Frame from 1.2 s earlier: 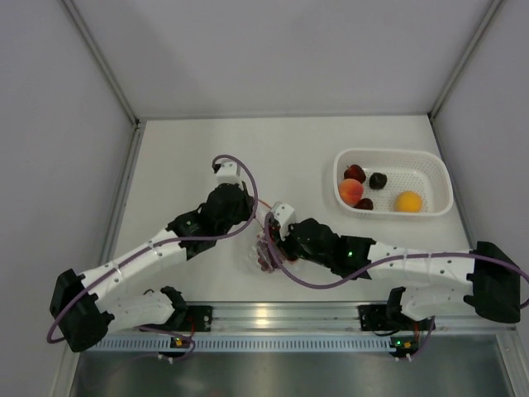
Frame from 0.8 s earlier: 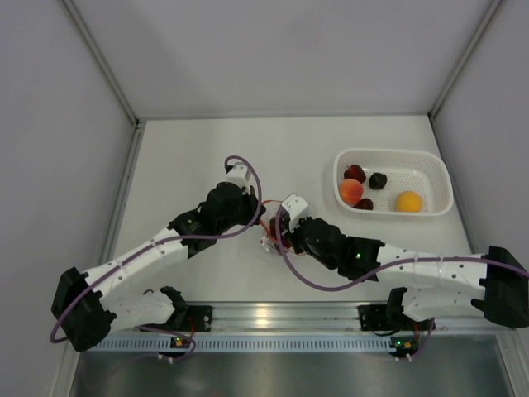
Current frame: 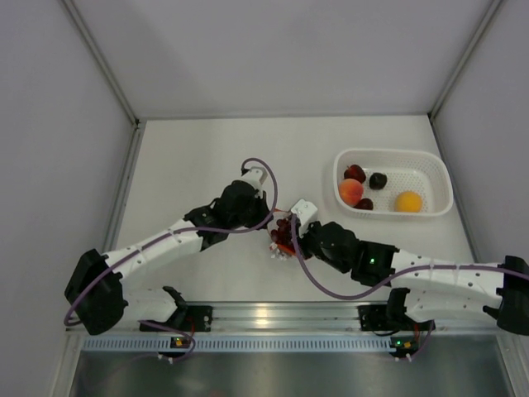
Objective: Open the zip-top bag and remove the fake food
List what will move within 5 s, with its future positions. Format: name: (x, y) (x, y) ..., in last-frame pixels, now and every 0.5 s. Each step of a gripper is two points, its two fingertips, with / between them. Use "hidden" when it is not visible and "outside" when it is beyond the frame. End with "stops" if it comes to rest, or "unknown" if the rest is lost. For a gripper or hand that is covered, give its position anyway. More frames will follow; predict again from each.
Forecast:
clear zip-top bag with orange seal: (283, 234) (288, 233) (294, 226) (294, 210) (282, 189) (272, 192) (260, 190) (257, 197) (246, 198) (232, 194) (235, 195)
bunch of red fake grapes: (283, 234) (290, 228) (295, 216) (291, 210) (273, 214) (265, 227) (272, 227) (325, 190) (364, 178) (386, 189) (387, 188)
robot's left gripper: (270, 216)/(271, 216) (286, 225)/(286, 225) (287, 221)/(287, 221) (283, 219)/(284, 219) (262, 200)/(262, 200) (245, 189)/(246, 189) (236, 189)/(236, 189) (228, 190)/(228, 190) (219, 188)/(220, 188) (194, 179)/(194, 179) (192, 161)/(192, 161)
robot's right gripper: (287, 232)/(288, 231) (290, 223)/(292, 222) (300, 204)/(302, 203) (296, 193)/(297, 193) (277, 203)/(278, 202) (264, 225)/(265, 224) (274, 221)/(275, 220) (331, 166)/(333, 166) (380, 175)/(382, 175) (370, 173)/(400, 182) (370, 160)/(402, 167)

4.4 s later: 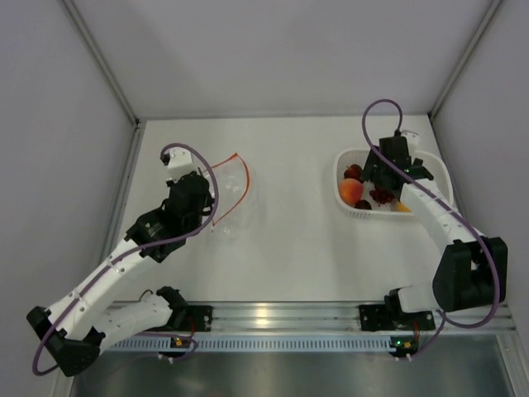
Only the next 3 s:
robot's left gripper: (200, 182)/(201, 182) (185, 162)/(186, 162) (220, 170)/(235, 170) (202, 160)/(234, 154) (172, 184)/(206, 178) (148, 203)/(182, 197) (138, 206)/(169, 195)
robot's right gripper: (371, 175)/(400, 184) (369, 159)/(400, 166) (371, 169)/(403, 173) (371, 173)/(404, 176) (379, 182)/(414, 183) (380, 193)/(416, 192) (380, 194)/(415, 194)

